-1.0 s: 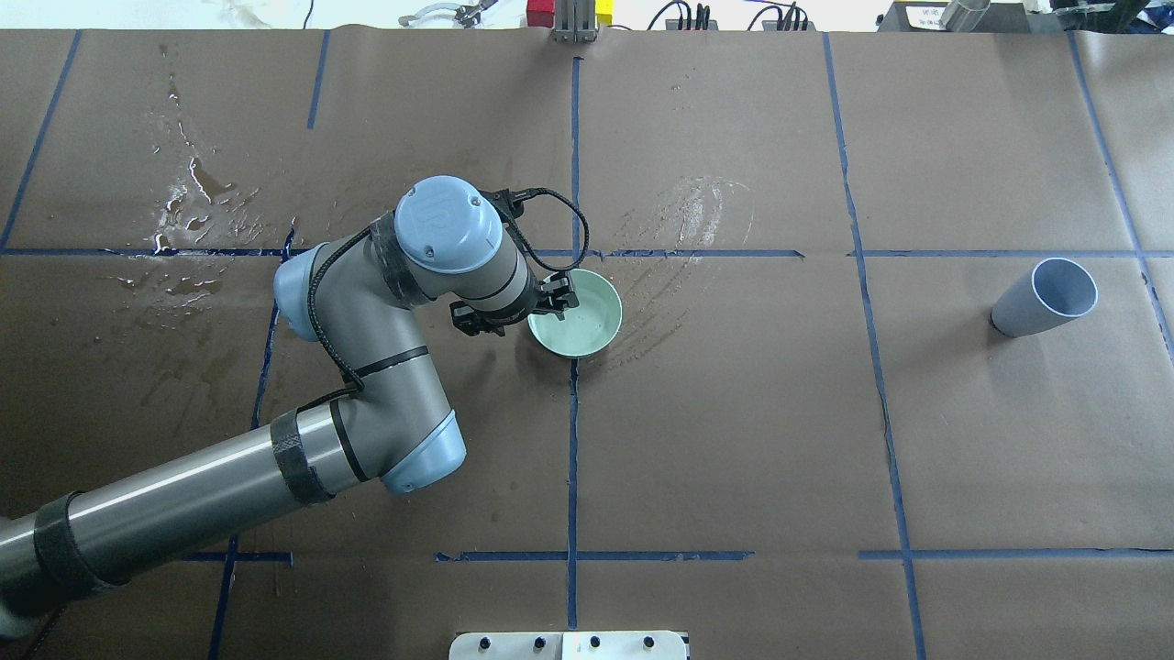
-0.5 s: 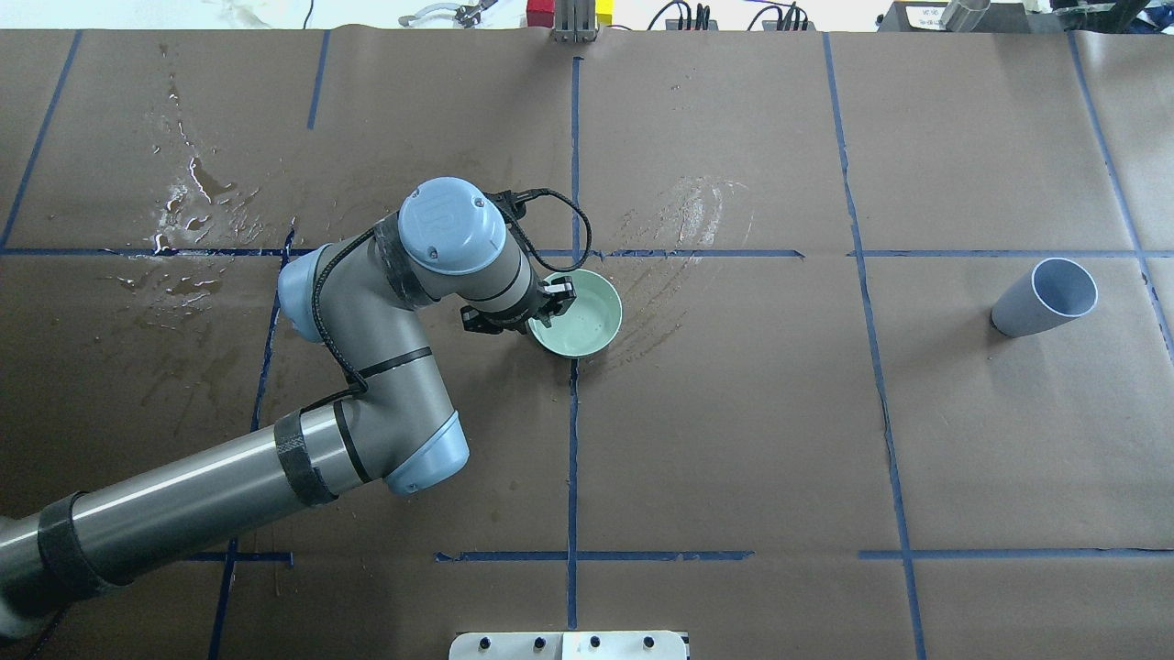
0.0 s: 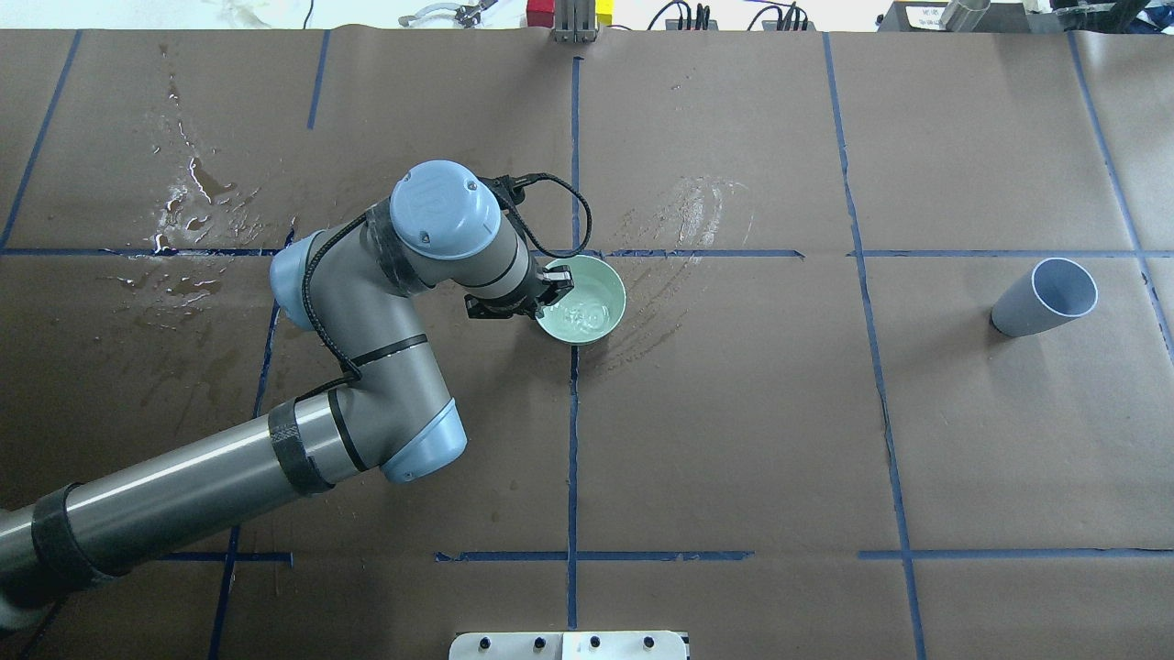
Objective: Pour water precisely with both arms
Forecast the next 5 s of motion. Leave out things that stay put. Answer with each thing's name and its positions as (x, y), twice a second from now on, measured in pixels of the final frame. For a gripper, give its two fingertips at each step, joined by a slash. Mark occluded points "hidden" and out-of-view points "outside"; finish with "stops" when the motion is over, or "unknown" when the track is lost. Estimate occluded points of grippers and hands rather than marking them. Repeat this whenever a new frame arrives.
light green bowl: (580, 301) (534, 261) (482, 246) (204, 262) (131, 303) (113, 321) stops
robot's left gripper: (531, 310)/(533, 310) (478, 272)/(479, 271) (333, 249)/(335, 249) (158, 267)/(159, 267) (81, 312)/(83, 312) (70, 323)/(72, 323) (68, 327)/(69, 327) (65, 327)/(67, 327) (55, 322)/(73, 321) (29, 306)/(78, 306) outside/(13, 284)

